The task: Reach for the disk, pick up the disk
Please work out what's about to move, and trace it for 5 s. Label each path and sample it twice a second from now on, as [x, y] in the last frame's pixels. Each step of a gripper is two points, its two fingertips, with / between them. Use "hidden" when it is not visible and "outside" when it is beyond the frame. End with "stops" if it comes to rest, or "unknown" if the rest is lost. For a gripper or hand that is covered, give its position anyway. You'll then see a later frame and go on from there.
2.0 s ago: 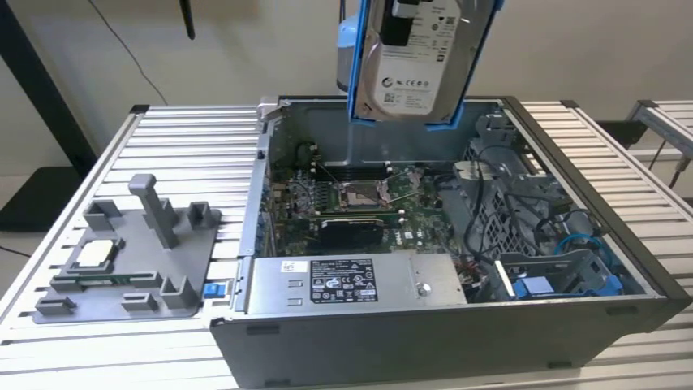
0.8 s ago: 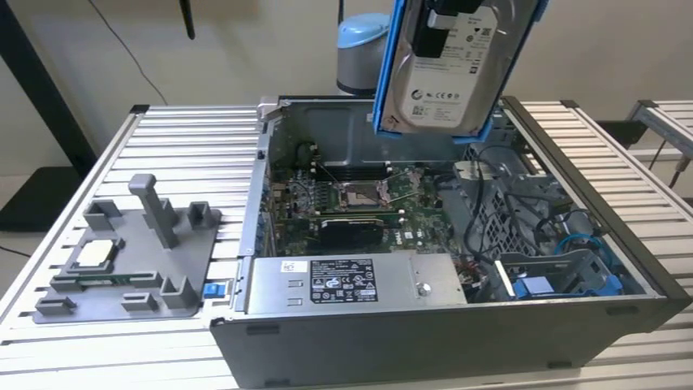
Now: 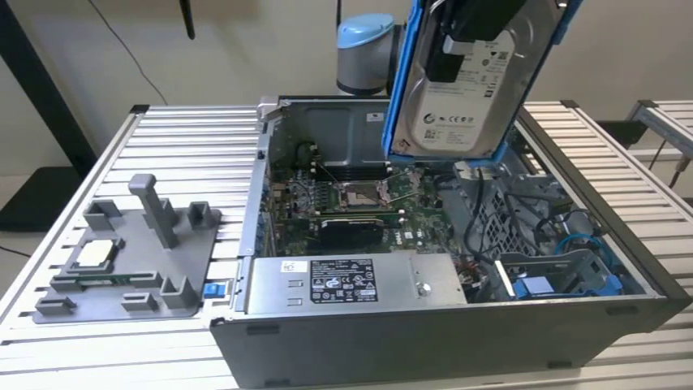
hard disk in blue caddy: [471, 67] [478, 75] [486, 83] [493, 92] [500, 100] [516, 102] [535, 105] [554, 108] [573, 112] [590, 117] [605, 122]
gripper: [434, 73]/[434, 73] [443, 87]/[443, 87] [454, 101]/[454, 101] [458, 104]/[458, 104] [460, 104]/[460, 104] [474, 105]/[474, 105] [496, 107]/[496, 107] [517, 110]/[517, 110] [537, 113]/[537, 113] [555, 117]/[555, 117] [569, 122]/[569, 122]

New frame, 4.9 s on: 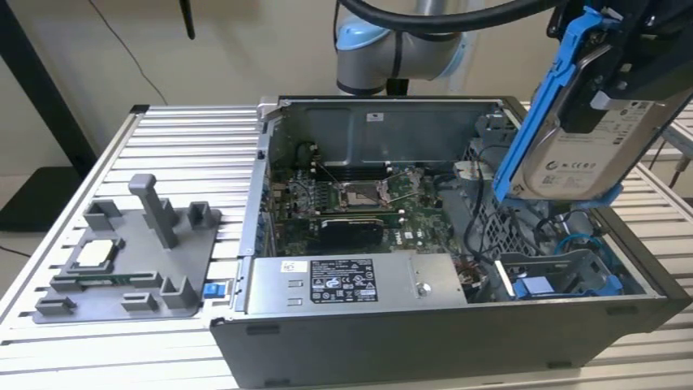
hard disk in blue caddy: [602, 120] [616, 128] [626, 136] [633, 144] [641, 155] [642, 165] [639, 173] [637, 178] [636, 186] [638, 204] [640, 223]
gripper: [566, 121]/[566, 121] [576, 127]/[576, 127] [587, 134]/[587, 134] [595, 143]/[595, 143] [602, 152]/[602, 152] [605, 162]/[605, 162] [600, 171]/[600, 171] [597, 178]/[597, 178] stops

